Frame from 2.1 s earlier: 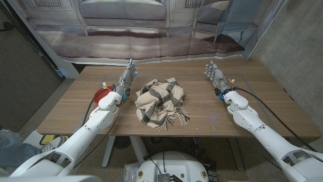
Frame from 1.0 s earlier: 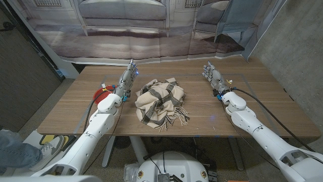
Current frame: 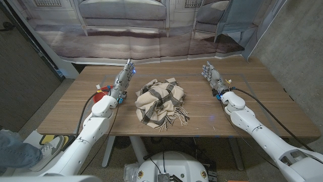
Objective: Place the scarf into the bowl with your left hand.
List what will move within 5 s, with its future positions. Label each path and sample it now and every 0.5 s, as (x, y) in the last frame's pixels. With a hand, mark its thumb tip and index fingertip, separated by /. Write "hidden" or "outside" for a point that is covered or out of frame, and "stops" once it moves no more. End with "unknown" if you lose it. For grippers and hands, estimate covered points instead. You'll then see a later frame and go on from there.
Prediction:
left robot hand: (129, 59)/(132, 62) (130, 60)/(133, 62) (130, 60)/(134, 62) (131, 61)/(135, 61) (134, 62)/(137, 61) (137, 62)/(139, 60) (139, 64)/(140, 59) (140, 66)/(142, 60) (143, 68)/(144, 61) (147, 69)/(147, 62) (151, 71)/(150, 63)

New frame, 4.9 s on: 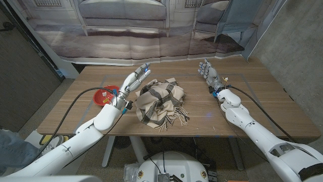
left robot hand: (150, 71)/(149, 63) (154, 73)/(152, 65) (157, 75)/(154, 67) (159, 78)/(156, 69) (160, 80)/(155, 69) (161, 83)/(155, 70) (163, 85)/(155, 70) (164, 88)/(156, 71) (165, 90)/(157, 72) (167, 93)/(159, 74) (168, 95)/(161, 77)

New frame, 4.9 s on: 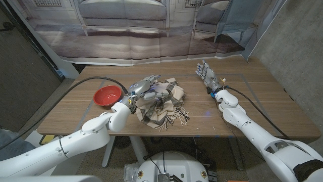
left robot hand: (168, 95)/(161, 76) (170, 98)/(162, 80) (169, 100)/(163, 82) (169, 102)/(164, 84) (166, 104)/(165, 86) (166, 106)/(165, 89) (164, 108)/(166, 91) (162, 108)/(166, 93) (160, 107)/(164, 94) (159, 106)/(162, 95) (158, 106)/(161, 94)

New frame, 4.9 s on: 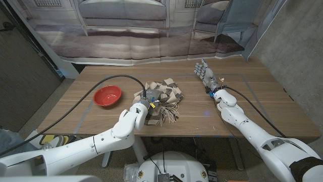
beige plaid scarf: (157, 101) (157, 102) (157, 102) (157, 103) (157, 102) (156, 101) (154, 99) (152, 96) (149, 95) (146, 93) (143, 91)
left robot hand: (158, 106)/(161, 95) (157, 105)/(161, 94) (157, 104)/(160, 94) (155, 102)/(157, 92) (153, 99)/(156, 89) (152, 96)/(154, 87) (149, 93)/(152, 83) (147, 88)/(149, 79) (144, 85)/(146, 75) (142, 81)/(143, 72) (138, 78)/(139, 68)

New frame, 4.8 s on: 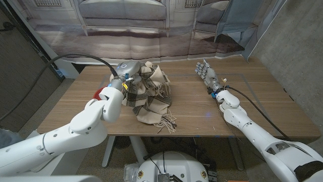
beige plaid scarf: (145, 92) (140, 89) (135, 86) (130, 83) (123, 82) (120, 83) (117, 87) (116, 90) (114, 92) (114, 93) (113, 95)
left robot hand: (140, 79)/(141, 70) (135, 75)/(136, 65) (130, 71)/(130, 60) (125, 66)/(125, 55) (118, 66)/(117, 54) (113, 68)/(112, 57) (111, 72)/(109, 61) (106, 75)/(104, 65) (102, 78)/(100, 67) (101, 79)/(99, 68) (100, 81)/(97, 71)
right robot hand: (204, 59)/(197, 63) (204, 59)/(197, 63) (203, 58)/(197, 62) (203, 58)/(197, 62) (202, 58)/(196, 63) (202, 60)/(195, 64) (201, 60)/(195, 64) (200, 60)/(194, 64) (199, 60)/(193, 65) stops

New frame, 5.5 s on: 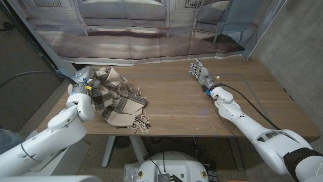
left robot hand: (98, 83)/(96, 73) (100, 83)/(97, 73) (98, 84)/(96, 75) (98, 88)/(95, 78) (99, 91)/(97, 81) (102, 92)/(99, 83) (106, 94)/(104, 84) (107, 93)/(105, 82) (107, 92)/(106, 81) (107, 93)/(105, 82) (106, 94)/(104, 83)

